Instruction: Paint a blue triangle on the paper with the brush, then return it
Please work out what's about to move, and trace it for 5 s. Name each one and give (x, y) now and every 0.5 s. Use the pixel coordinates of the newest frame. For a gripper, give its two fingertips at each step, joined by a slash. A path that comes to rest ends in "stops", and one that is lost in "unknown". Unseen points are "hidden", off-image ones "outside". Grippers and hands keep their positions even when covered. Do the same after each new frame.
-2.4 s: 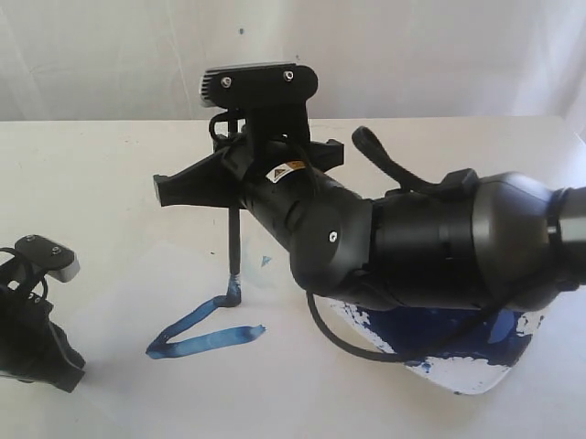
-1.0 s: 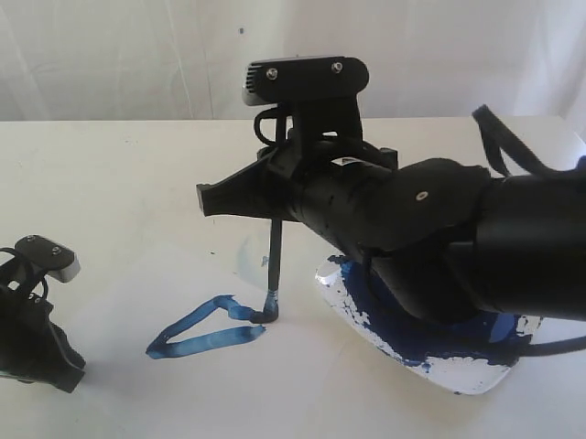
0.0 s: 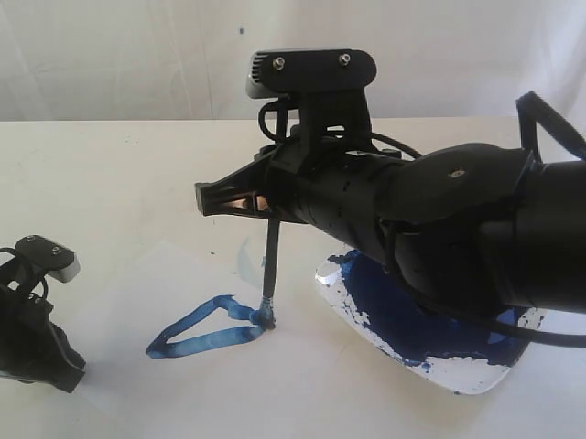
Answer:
black paintbrush: (274, 215) (264, 216) (266, 163) (305, 142) (353, 132) (401, 123) (438, 178) (474, 234) (511, 290) (509, 298) (509, 297)
robot's left gripper: (77, 373)/(80, 375) (77, 374)/(80, 375) (77, 374)/(80, 375) (95, 290)/(97, 292) (99, 282)/(101, 283) (102, 276)/(105, 278) (106, 267)/(108, 268) stops
robot's right gripper: (262, 166)/(272, 164) (255, 165)/(266, 163) (249, 138)/(260, 138) (453, 36)/(468, 34) outside (455, 39)/(462, 44) (567, 142)/(574, 148) (584, 179)/outside outside outside outside

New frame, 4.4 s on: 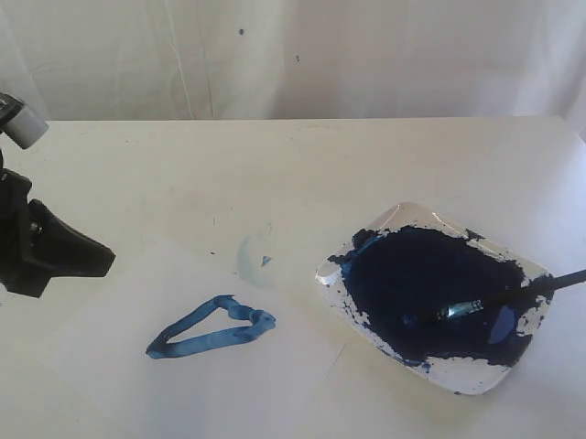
black paintbrush: (509, 297) (509, 300) (507, 285) (505, 289) (504, 294) stops
robot's left gripper: (108, 265)/(110, 266) (108, 265)/(110, 266) (111, 268)/(113, 269) (111, 268)/(113, 269) (111, 268)/(113, 269) (111, 268)/(113, 269) (111, 268)/(113, 269) (116, 262)/(118, 263) (117, 261)/(119, 262) (66, 230)/(69, 232) outside
robot's right gripper: outside outside outside (582, 269)/(584, 278) (577, 274)/(580, 282) (576, 272)/(580, 285) (564, 258)/(583, 299) (581, 231)/(581, 232) (527, 215)/(528, 215) outside outside

